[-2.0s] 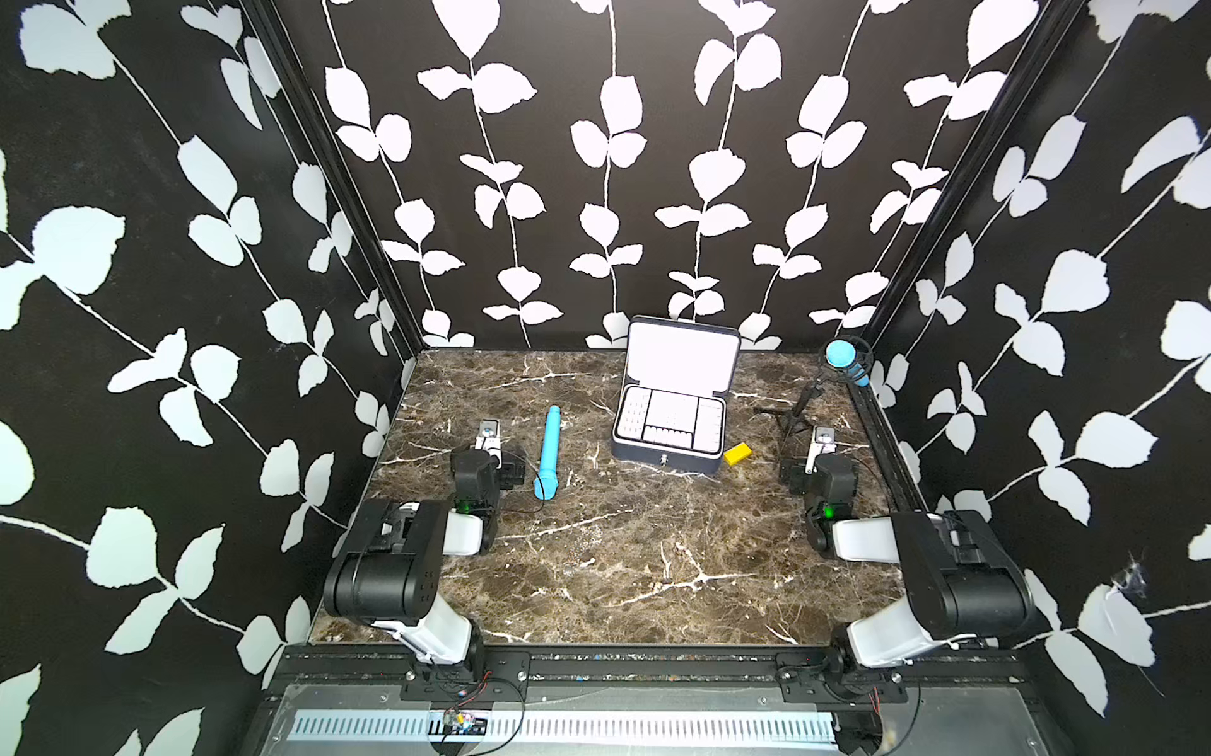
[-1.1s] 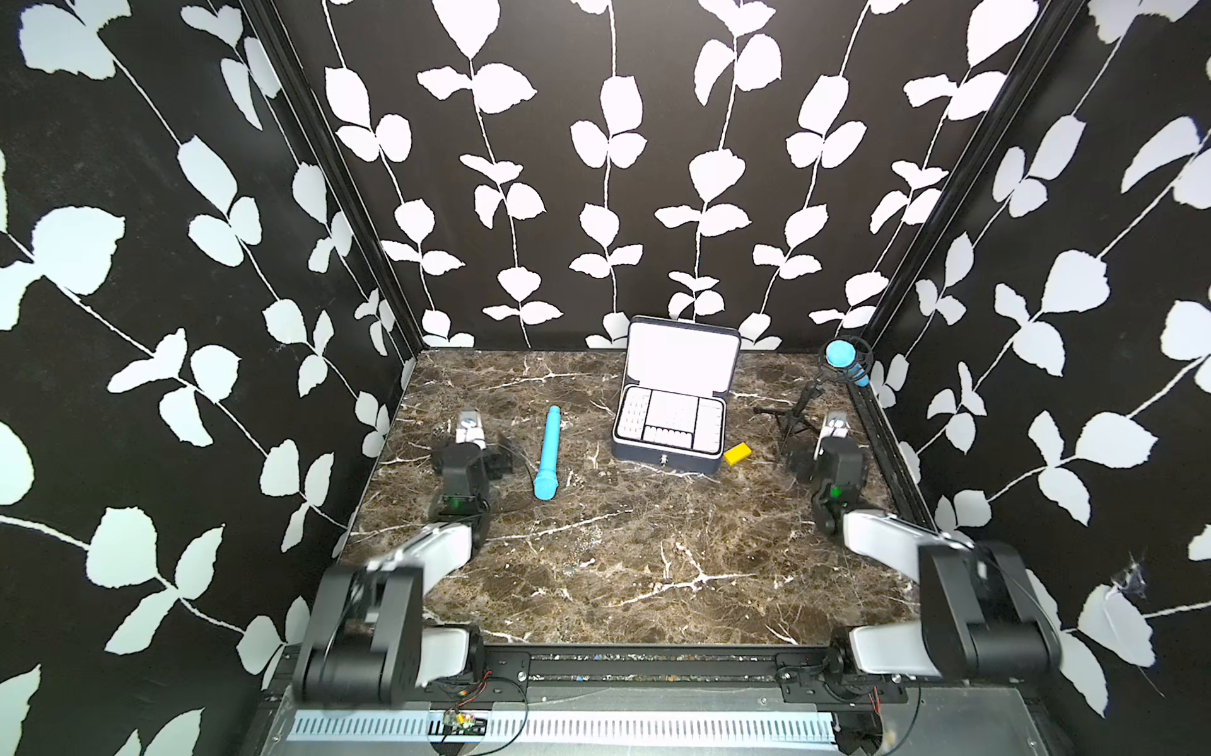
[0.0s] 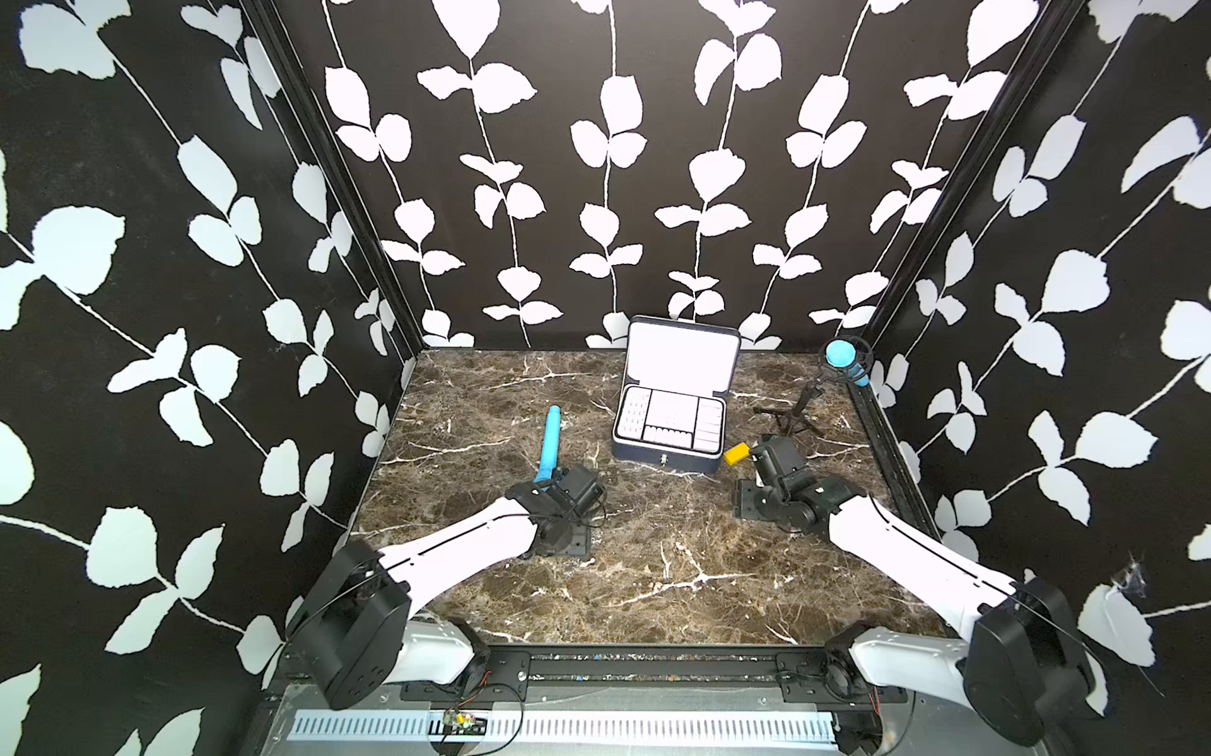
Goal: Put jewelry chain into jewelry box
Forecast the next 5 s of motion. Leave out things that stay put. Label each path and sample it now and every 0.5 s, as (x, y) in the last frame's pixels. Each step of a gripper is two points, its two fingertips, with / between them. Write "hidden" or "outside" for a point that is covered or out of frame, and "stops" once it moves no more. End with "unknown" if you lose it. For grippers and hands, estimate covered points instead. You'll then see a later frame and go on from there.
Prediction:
thin metal jewelry chain: hidden hidden hidden hidden (588, 537) hidden hidden hidden hidden (592, 531) (611, 507)
robot's left gripper: (544, 542)/(579, 542) (555, 559)/(572, 560) (563, 560)/(571, 561) (575, 545)/(576, 545) (585, 517)/(586, 518) (565, 547)/(588, 552) (571, 556)/(585, 559) (571, 558)/(581, 560) (572, 553)/(573, 553) (584, 501)/(585, 501) (609, 480)/(610, 481)
robot's right gripper: (734, 498)/(765, 501) (734, 503)/(764, 505) (735, 502)/(766, 504) (748, 485)/(779, 490) (729, 479)/(753, 479) (723, 485)/(748, 485) (727, 488)/(753, 488) (731, 487)/(757, 488) (732, 488)/(759, 488) (724, 477)/(748, 473) (663, 487)/(681, 466)

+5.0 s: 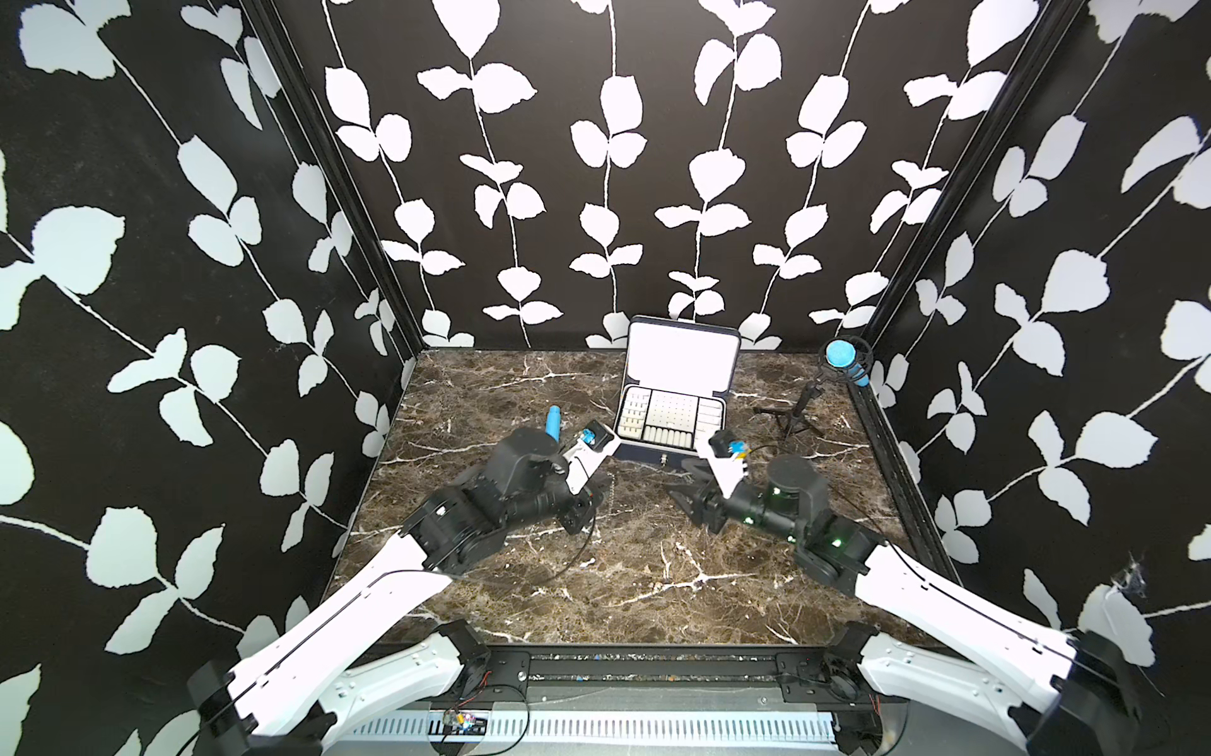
thin metal jewelry chain: (611, 507) (639, 520) (645, 531) (643, 531) (643, 533) (645, 548) stops
robot's left gripper: (609, 480)/(610, 481) (634, 502)/(635, 503) (642, 515)/(642, 516) (644, 514)/(644, 515) (641, 517)/(642, 519) (642, 533)/(642, 535) stops
robot's right gripper: (663, 487)/(681, 466) (639, 500)/(655, 470) (643, 521)/(657, 491) (636, 518)/(652, 488) (656, 527)/(672, 494) (671, 526)/(677, 497) (648, 533)/(642, 508) (653, 542)/(641, 517) (662, 552)/(650, 527) (658, 558)/(647, 535) (658, 556)/(650, 541)

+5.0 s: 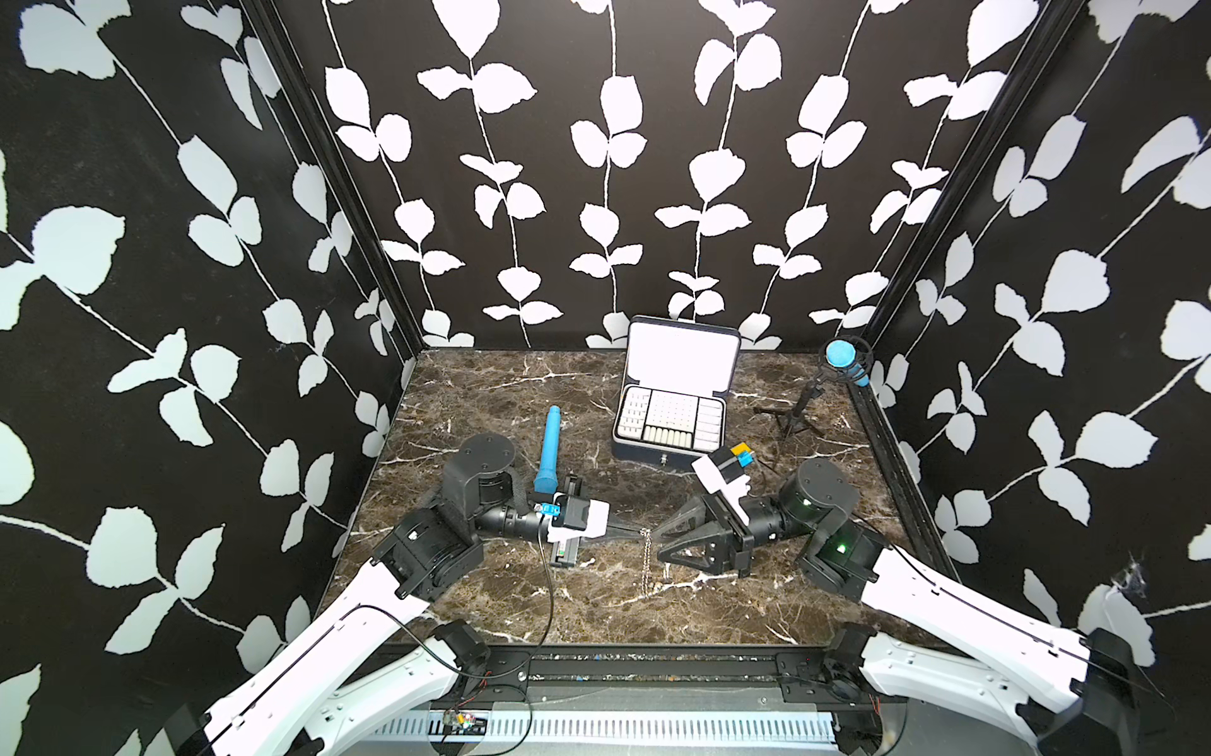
thin metal jewelry chain: (645, 552) (645, 550) (647, 548) (647, 548) (649, 548) (654, 550) (667, 546) (682, 541) (695, 537) stops
robot's left gripper: (642, 531)/(642, 533) (642, 530)/(642, 532) (642, 529)/(642, 531) (642, 528)/(642, 530) (641, 528)/(640, 530) (642, 515)/(640, 540) (637, 484)/(647, 539) (633, 460)/(654, 502) (683, 486)/(692, 536) (701, 498)/(704, 536) (704, 508)/(705, 528)
robot's right gripper: (658, 556)/(650, 541) (654, 567)/(645, 546) (654, 553)/(649, 540) (650, 547)/(649, 543) (656, 544)/(656, 543) (658, 533)/(658, 532) (670, 515)/(670, 514) (700, 507)/(701, 505) stops

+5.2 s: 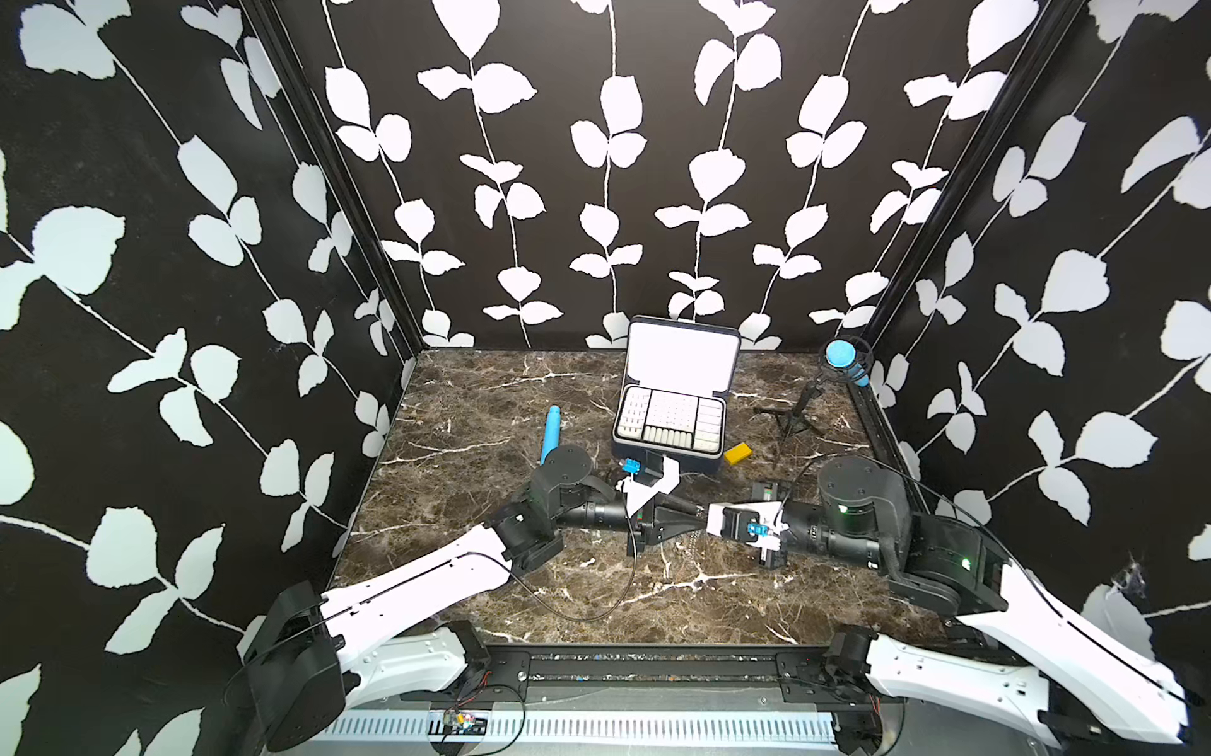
thin metal jewelry chain: (698, 541) (698, 541) (697, 541) (684, 551) (678, 559) (680, 556) (679, 555) stops
robot's left gripper: (704, 511)/(705, 525) (705, 517)/(705, 519) (704, 519)/(704, 520) (685, 522)/(685, 523) (682, 552)/(682, 554) (690, 536)/(690, 536) (687, 520)/(688, 520) (686, 529)/(686, 529) stops
robot's right gripper: (703, 511)/(703, 510) (702, 514)/(702, 513) (704, 518)/(706, 511) (709, 533)/(716, 504) (686, 551)/(694, 520) (678, 552)/(691, 523) (687, 547)/(705, 513) (679, 539)/(694, 513) stops

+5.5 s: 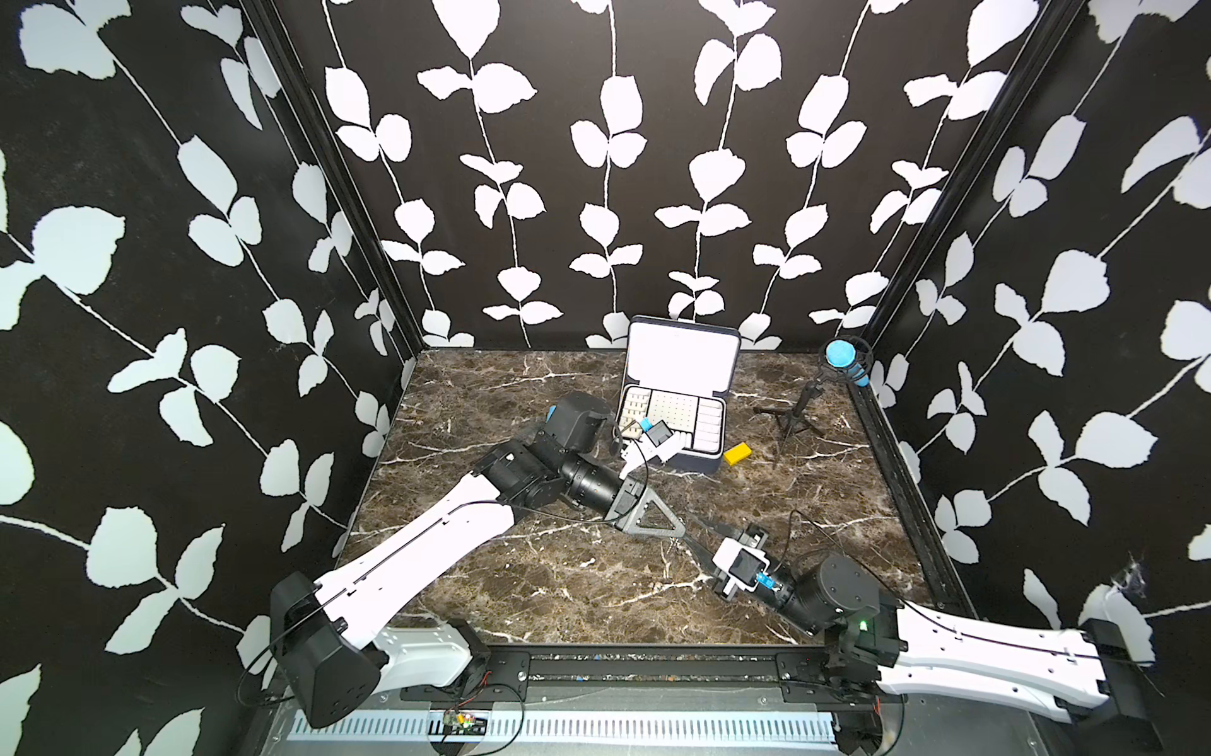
thin metal jewelry chain: (670, 559) (670, 559) (671, 558) (683, 551) (707, 538) (727, 527) (728, 526) (729, 525) (729, 525) (733, 523) (739, 522)
dark blue jewelry box: (675, 397) (675, 397) (675, 397) (675, 397) (675, 397) (675, 397) (675, 397) (675, 397) (664, 410) (649, 431) (639, 446)
robot's left gripper: (682, 534)/(683, 534) (682, 534)/(682, 534) (682, 534)/(682, 534) (677, 532)/(685, 538) (631, 482)/(663, 512) (595, 425)/(641, 436) (599, 431)/(626, 433) (610, 434)/(628, 435) (607, 453)/(619, 454) (601, 493)/(613, 496) (581, 504)/(593, 507)
robot's right gripper: (673, 532)/(682, 516) (671, 529)/(674, 523) (672, 527)/(675, 522) (676, 526)/(677, 525) (702, 509)/(703, 508) (737, 496)/(737, 495) (738, 496)/(739, 495) (736, 496)/(737, 495) (739, 494)/(740, 493) stops

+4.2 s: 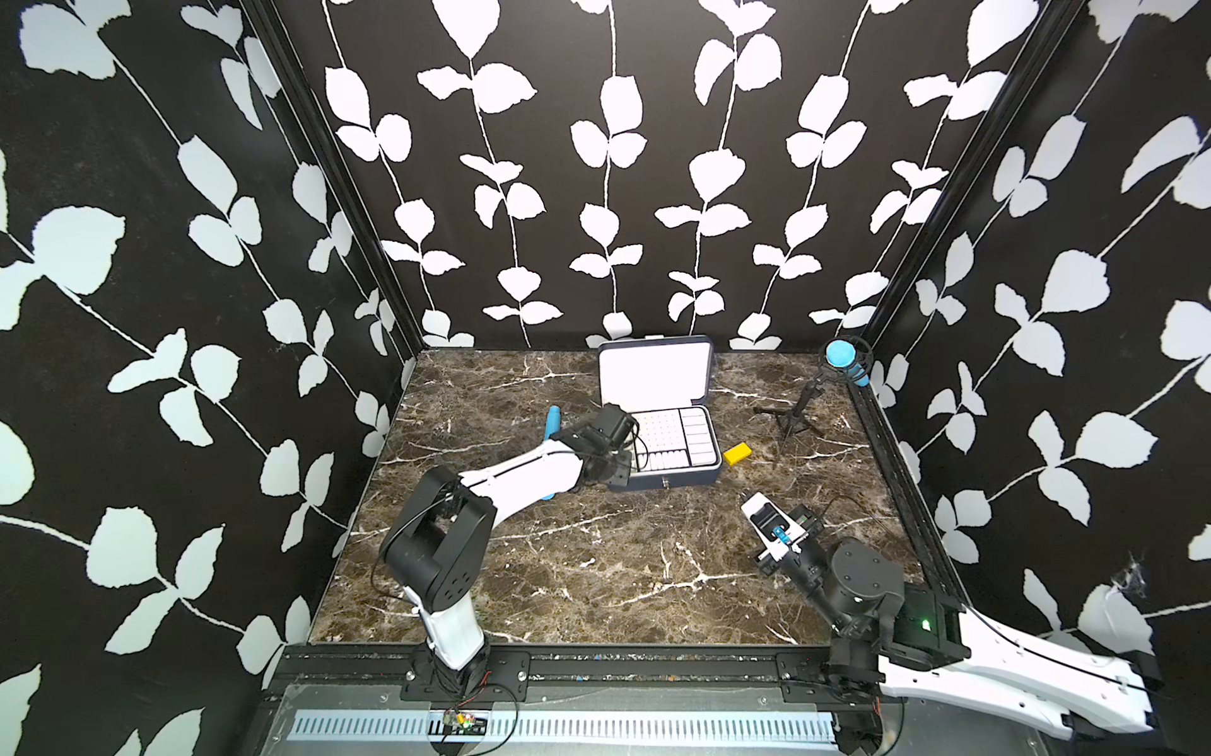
thin metal jewelry chain: (729, 525) (736, 522) (742, 522) (693, 507) (680, 503) (677, 500) (685, 495) (700, 490) stops
dark blue jewelry box: (658, 416) (643, 440) (636, 450) stops
robot's left gripper: (608, 469)/(620, 471) (589, 502)/(601, 505) (570, 506)/(589, 510) (587, 434)/(616, 430) (616, 410)/(629, 393) (615, 399)/(621, 380) (617, 398)/(620, 380) (614, 395)/(617, 379) (617, 392)/(619, 379) stops
robot's right gripper: (740, 493)/(741, 492) (745, 490)/(746, 489) (751, 489)/(752, 488) (717, 476)/(718, 475) (685, 468)/(686, 467) (693, 461)/(694, 460) (700, 461)/(701, 461) (711, 461)/(712, 460) stops

